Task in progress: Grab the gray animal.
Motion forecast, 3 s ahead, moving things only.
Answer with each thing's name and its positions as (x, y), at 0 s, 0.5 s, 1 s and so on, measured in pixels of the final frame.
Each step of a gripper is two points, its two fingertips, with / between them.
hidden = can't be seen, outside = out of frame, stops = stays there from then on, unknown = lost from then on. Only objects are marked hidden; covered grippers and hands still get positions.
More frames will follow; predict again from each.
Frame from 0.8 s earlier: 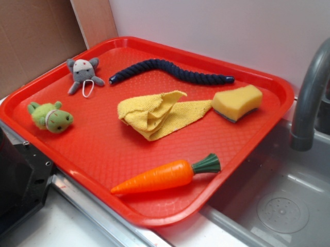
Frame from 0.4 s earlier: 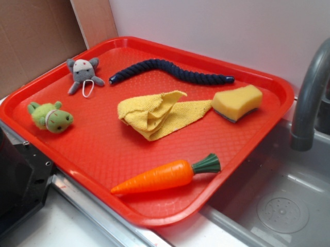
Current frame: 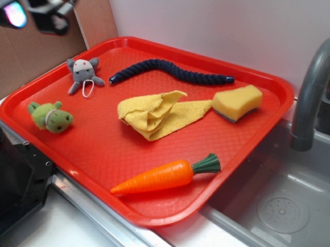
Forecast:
gray plush animal: (84, 75) (84, 75) (84, 75) (89, 69) (100, 60) (88, 37) (72, 17)
robot's right gripper: (20, 31)/(56, 37) (30, 40)/(67, 44) (45, 47)/(81, 50) (69, 65)/(103, 65) (94, 63)/(121, 63) (82, 53)/(103, 55) outside/(92, 8)

